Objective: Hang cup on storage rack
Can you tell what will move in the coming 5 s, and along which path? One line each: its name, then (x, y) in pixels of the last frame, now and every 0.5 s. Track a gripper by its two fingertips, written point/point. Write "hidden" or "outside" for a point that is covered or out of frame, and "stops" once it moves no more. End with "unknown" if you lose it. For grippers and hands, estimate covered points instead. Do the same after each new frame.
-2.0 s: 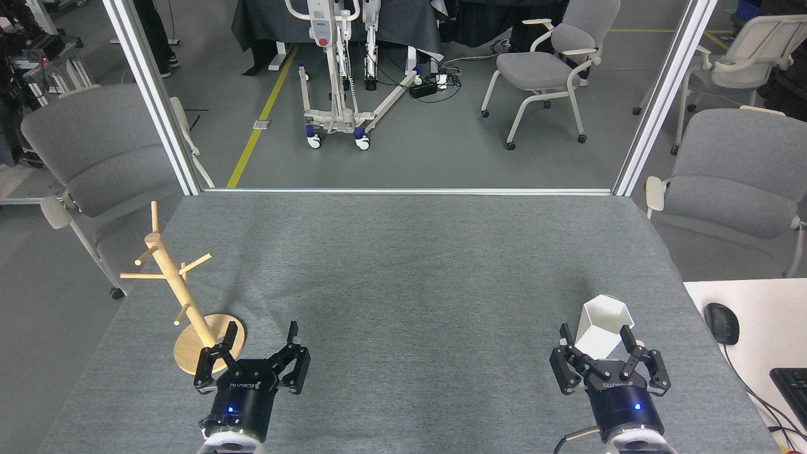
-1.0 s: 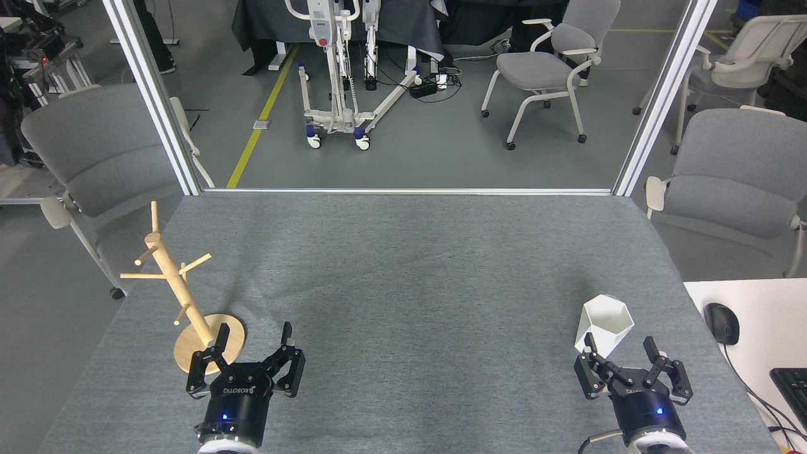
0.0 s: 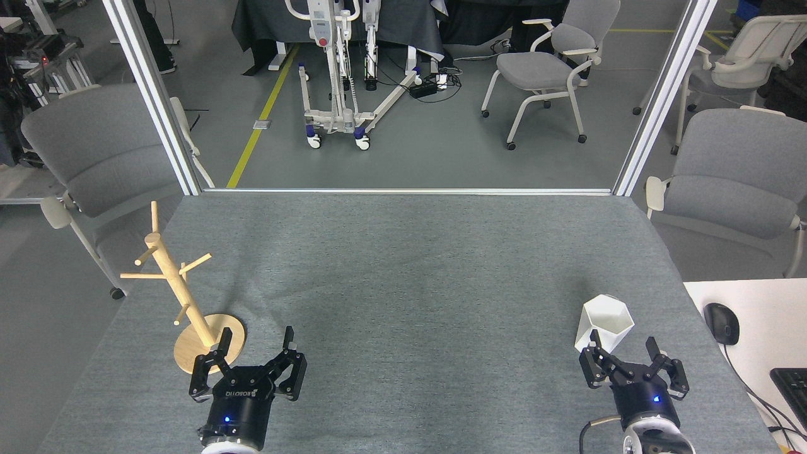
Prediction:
white hexagonal cup: (603, 327) (601, 324) (600, 323) (600, 323) (601, 323) (602, 323) (603, 323) (604, 323) (607, 313) (611, 288) (554, 242)
robot's right gripper: (645, 341)/(594, 337) (643, 333)/(593, 328) (639, 329)/(589, 324) (635, 331)/(585, 324) (628, 332)/(578, 324) (626, 328)/(577, 320) (628, 318)/(580, 309) (629, 318)/(581, 309) (611, 307)/(601, 306) (612, 274)/(604, 274) (552, 231)/(541, 231)

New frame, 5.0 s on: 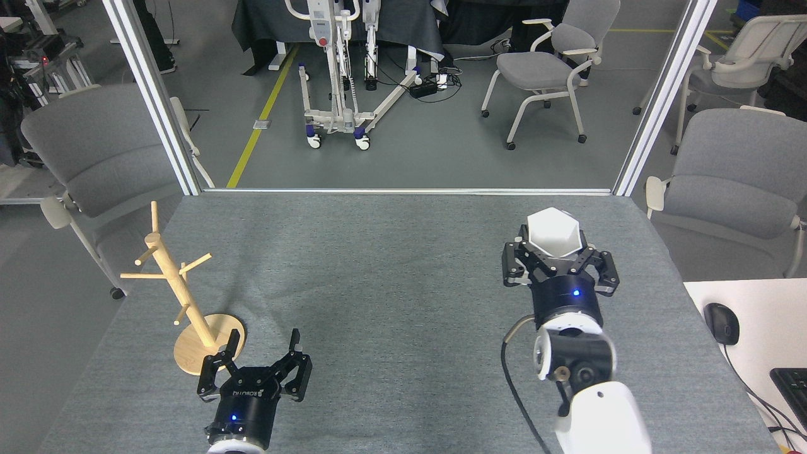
white hexagonal cup: (554, 242) (496, 251) (462, 265) (446, 272) (438, 278) (432, 285) (431, 291) (432, 295) (424, 324) (311, 381) (159, 397)
robot's left gripper: (230, 328)/(286, 326) (322, 334)/(376, 357) (384, 290)/(432, 324) (410, 283)/(456, 320) (419, 276)/(459, 305) (435, 289)/(435, 289) (436, 293)/(436, 293) (437, 299)/(437, 299) (432, 320)/(432, 320) (320, 381)/(320, 381) (156, 396)/(156, 396)
robot's right gripper: (552, 231)/(541, 231) (498, 240)/(487, 238) (464, 256)/(452, 254) (449, 263)/(438, 262) (441, 268)/(430, 267) (432, 282)/(422, 281) (456, 294)/(397, 290) (457, 273)/(395, 270) (480, 240)/(419, 228) (620, 242)/(567, 233) (637, 331)/(581, 330)

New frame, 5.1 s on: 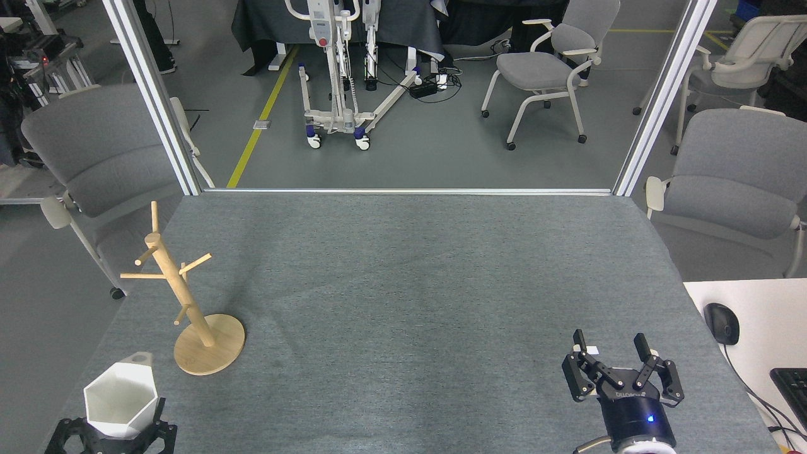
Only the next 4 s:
white hexagonal cup: (122, 397) (93, 329) (97, 295) (112, 289) (136, 302) (147, 308) stops
robot's left gripper: (127, 388)/(127, 388) (84, 323)/(84, 323) (86, 292)/(86, 292) (101, 286)/(101, 286) (108, 297)/(137, 303) (108, 306)/(167, 317) (136, 337)/(191, 348) (222, 335)/(274, 343) (295, 268)/(349, 274)

